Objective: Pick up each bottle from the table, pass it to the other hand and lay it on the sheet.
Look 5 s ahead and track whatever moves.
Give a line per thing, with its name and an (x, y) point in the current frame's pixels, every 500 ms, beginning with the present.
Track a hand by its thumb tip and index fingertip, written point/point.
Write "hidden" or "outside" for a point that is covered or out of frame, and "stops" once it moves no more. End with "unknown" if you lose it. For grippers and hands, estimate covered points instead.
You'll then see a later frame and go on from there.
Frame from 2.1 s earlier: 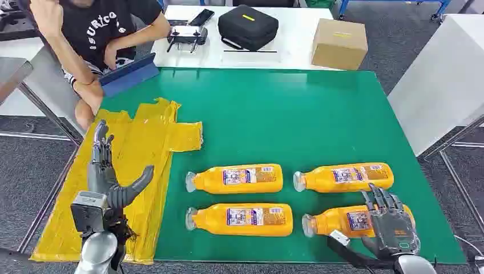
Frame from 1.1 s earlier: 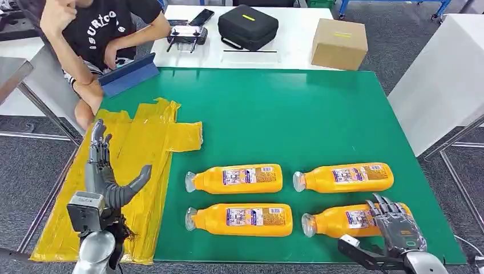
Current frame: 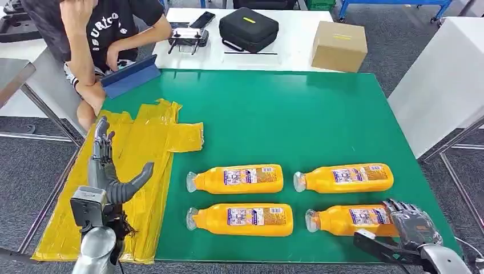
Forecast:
orange detergent bottle: (362, 220) (362, 219) (361, 220) (351, 220) (355, 212) (364, 192) (366, 171) (351, 151) (278, 137) (254, 117) (227, 117)
left robot hand: (150, 163)/(104, 117) (150, 163)/(104, 117) (147, 163)/(100, 117) (144, 163)/(96, 120) (144, 164)/(96, 120) (146, 165)/(99, 120) (149, 165)/(102, 120) (157, 165)/(110, 119) (178, 167)/(137, 115) (189, 164)/(153, 110) (194, 163)/(159, 107)
right robot hand: (378, 238)/(383, 202) (376, 236)/(383, 201) (376, 238)/(381, 202) (368, 237)/(370, 200) (374, 229)/(376, 193) (379, 211)/(387, 176) (367, 193)/(387, 162) (339, 177)/(368, 151) (264, 165)/(291, 144) (241, 148)/(267, 128) (217, 148)/(242, 125)
human hand on the left: (90, 1)/(84, 0) (98, 6)/(101, 0) (85, 2)/(83, 0) (57, 3)/(63, 0) (51, 6)/(39, 4) (54, 7)/(34, 10) (49, 6)/(34, 5) (62, 8)/(54, 5) (131, 16)/(137, 20) (147, 20)/(155, 28) (147, 20)/(155, 28)

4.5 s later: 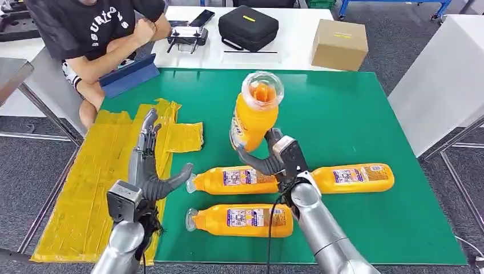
orange detergent bottle: (253, 117) (225, 118) (206, 121) (199, 127) (192, 134) (178, 133) (156, 126) (146, 125) (134, 123) (119, 128) (132, 138)
left robot hand: (190, 164)/(154, 110) (194, 163)/(159, 107) (199, 162)/(167, 106) (203, 162)/(178, 107) (207, 161)/(190, 109) (200, 155)/(189, 108) (180, 144)/(172, 104) (171, 141)/(158, 109) (160, 135)/(145, 108) (144, 136)/(111, 116) (145, 150)/(123, 122)
right robot hand: (240, 147)/(266, 127) (215, 148)/(241, 125) (201, 153)/(223, 125) (199, 161)/(216, 129) (198, 169)/(209, 132) (192, 170)/(199, 130) (182, 163)/(185, 123) (177, 163)/(180, 122) (183, 163)/(190, 117) (210, 160)/(219, 107) (236, 163)/(240, 115)

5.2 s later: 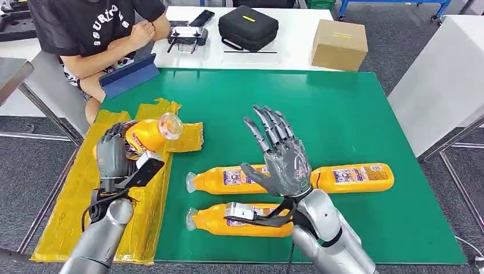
orange detergent bottle: (138, 140) (141, 145) (119, 150) (119, 151) (123, 151) (134, 145) stops
left robot hand: (146, 155)/(134, 122) (147, 157)/(138, 129) (130, 162)/(123, 131) (131, 163)/(124, 132) (132, 162)/(127, 132) (151, 160)/(142, 126) (151, 156)/(130, 118) (150, 151)/(119, 110) (148, 151)/(113, 107) stops
right robot hand: (243, 165)/(245, 119) (282, 171)/(284, 132) (296, 176)/(302, 140) (296, 176)/(303, 141) (299, 177)/(305, 142) (302, 176)/(305, 136) (329, 182)/(329, 139) (357, 188)/(353, 142) (368, 183)/(365, 139) (376, 176)/(374, 135) (371, 180)/(371, 142)

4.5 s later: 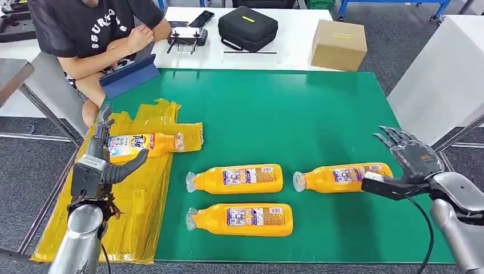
orange detergent bottle: (346, 178) (346, 178) (346, 178) (346, 178) (344, 177) (342, 176) (340, 174) (340, 173) (340, 172) (340, 171) (340, 168)
left robot hand: (145, 151)/(109, 106) (146, 150)/(110, 106) (147, 149)/(111, 105) (147, 148)/(112, 105) (148, 150)/(112, 108) (148, 152)/(113, 110) (148, 154)/(112, 113) (147, 156)/(113, 115) (150, 155)/(115, 115) stops
right robot hand: (376, 176)/(374, 135) (371, 180)/(371, 142) (366, 185)/(368, 150) (361, 190)/(365, 157) (358, 191)/(360, 156) (355, 191)/(354, 155) (349, 190)/(345, 153) (343, 186)/(337, 151) (346, 184)/(342, 151) (349, 183)/(346, 156) (349, 181)/(348, 154)

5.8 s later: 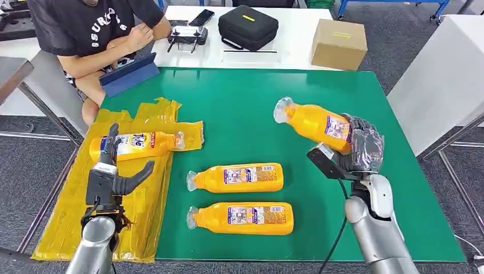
orange detergent bottle: (323, 126) (331, 122) (286, 127) (254, 126) (227, 127) (213, 131) (205, 131) (205, 131) (215, 126) (224, 121) (221, 119)
left robot hand: (151, 162)/(116, 124) (154, 162)/(117, 123) (173, 163)/(141, 118) (189, 166)/(162, 114) (203, 166)/(182, 111) (208, 164)/(186, 117) (208, 158)/(184, 114) (211, 159)/(187, 113) (221, 157)/(196, 110) (231, 155)/(206, 107) (227, 152)/(204, 106)
right robot hand: (333, 153)/(343, 115) (310, 142)/(346, 127) (267, 150)/(298, 134) (237, 151)/(267, 133) (214, 152)/(245, 130) (204, 157)/(233, 129) (203, 158)/(224, 126) (205, 158)/(224, 126) (207, 150)/(233, 125) (209, 143)/(242, 125) (209, 142)/(240, 122)

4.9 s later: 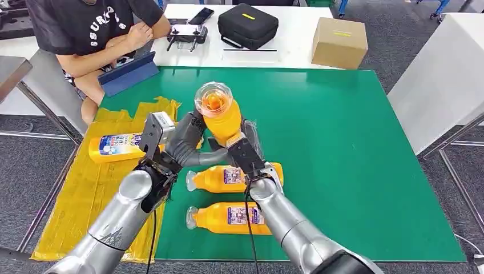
orange detergent bottle: (222, 119) (217, 120) (211, 122) (207, 121) (207, 121) (201, 123) (196, 125) (193, 126) (191, 127) (182, 127) (179, 128)
left robot hand: (228, 151)/(204, 105) (227, 153)/(202, 107) (224, 155)/(198, 108) (220, 155)/(197, 106) (217, 153)/(196, 103) (214, 152)/(203, 96) (210, 152)/(206, 95) (206, 151)/(205, 100) (203, 150)/(203, 105) (199, 151)/(195, 106) (198, 153)/(190, 107)
right robot hand: (210, 141)/(241, 121) (206, 145)/(236, 123) (205, 148)/(231, 123) (203, 148)/(227, 124) (203, 150)/(226, 127) (200, 153)/(221, 125) (196, 156)/(215, 122) (194, 157)/(213, 121) (192, 158)/(210, 121) (186, 161)/(200, 112) (185, 163)/(195, 109)

